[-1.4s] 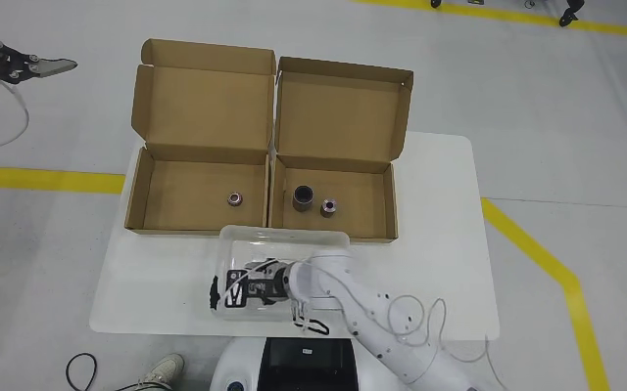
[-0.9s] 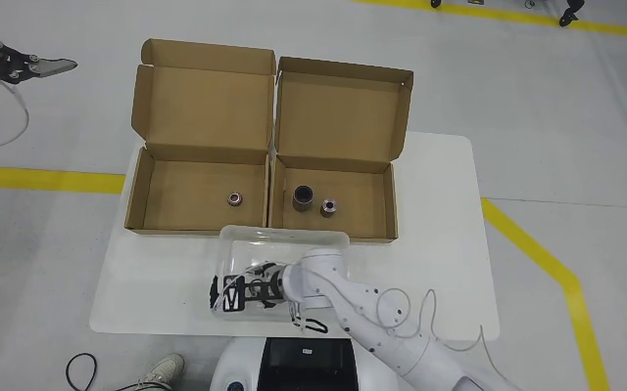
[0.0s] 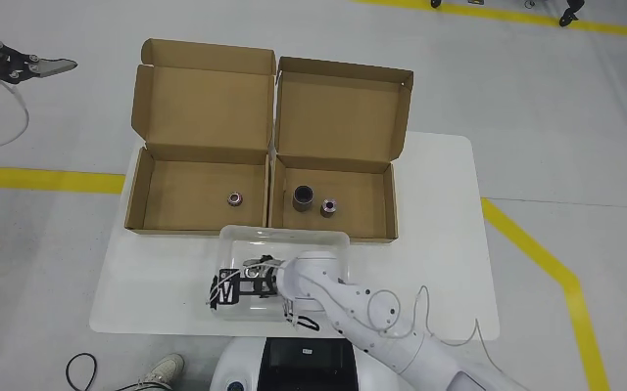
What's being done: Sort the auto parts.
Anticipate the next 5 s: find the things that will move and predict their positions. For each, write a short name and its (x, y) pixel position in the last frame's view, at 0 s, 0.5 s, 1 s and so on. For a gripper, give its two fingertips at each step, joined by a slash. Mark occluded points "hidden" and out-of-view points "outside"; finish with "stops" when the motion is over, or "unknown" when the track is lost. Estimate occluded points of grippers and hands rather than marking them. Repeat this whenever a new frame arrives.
metal gear ring: (252, 273) hidden (228, 245) (213, 210) (211, 190) (210, 170) (218, 164) (234, 184) (237, 199) hidden hidden
robot's right gripper: (251, 283)/(251, 273) (239, 277)/(241, 267) (225, 260)/(227, 248) (207, 228)/(210, 213) (201, 193)/(206, 174) (197, 182)/(202, 160) (208, 184)/(214, 165) (234, 191)/(240, 180) (235, 203)/(241, 194) (231, 205)/(236, 196) (234, 195)/(239, 188)

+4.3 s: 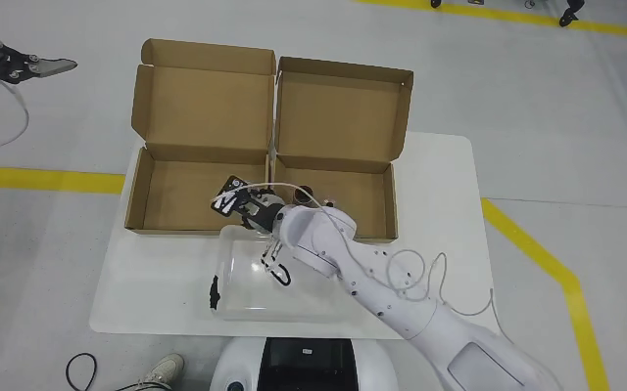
robot's right gripper: (234, 205)/(240, 196) (230, 200)/(235, 192) (238, 195)/(243, 187) (234, 197)/(244, 181) (212, 194)/(223, 176) (228, 215)/(239, 193) (266, 231)/(286, 195) (298, 244)/(337, 191) (356, 241)/(404, 201) (422, 252)/(480, 226) (443, 262)/(505, 233)

